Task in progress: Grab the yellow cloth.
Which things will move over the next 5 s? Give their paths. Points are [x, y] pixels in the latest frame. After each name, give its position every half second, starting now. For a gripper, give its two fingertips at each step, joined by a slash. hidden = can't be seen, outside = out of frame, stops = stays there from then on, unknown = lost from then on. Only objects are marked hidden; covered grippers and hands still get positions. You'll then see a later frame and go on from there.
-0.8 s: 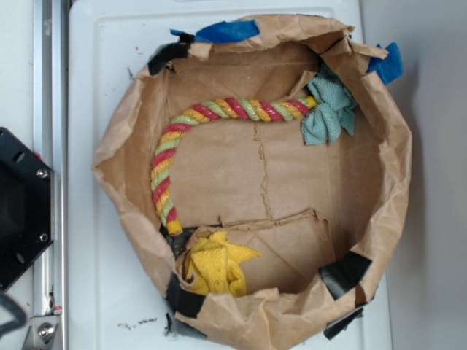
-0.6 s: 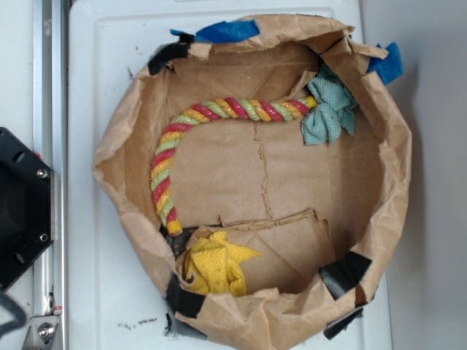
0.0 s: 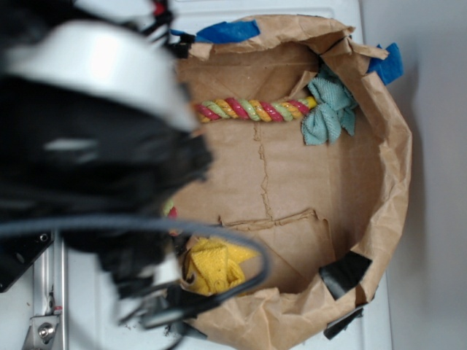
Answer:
yellow cloth: [217, 267] [217, 267] [217, 267] [217, 267] [217, 267] [217, 267] [217, 267] [220, 261] [223, 225] [226, 189] [228, 167]
robot's right gripper: [122, 159]/[140, 268] [240, 168]/[297, 240] [237, 173]/[302, 234] [236, 173]/[302, 233] [203, 205]/[262, 252] [193, 252]/[250, 296] [194, 282]/[251, 324] [181, 289]/[234, 327] [200, 285]/[229, 306] [242, 215]/[261, 236] [251, 145]/[266, 173]

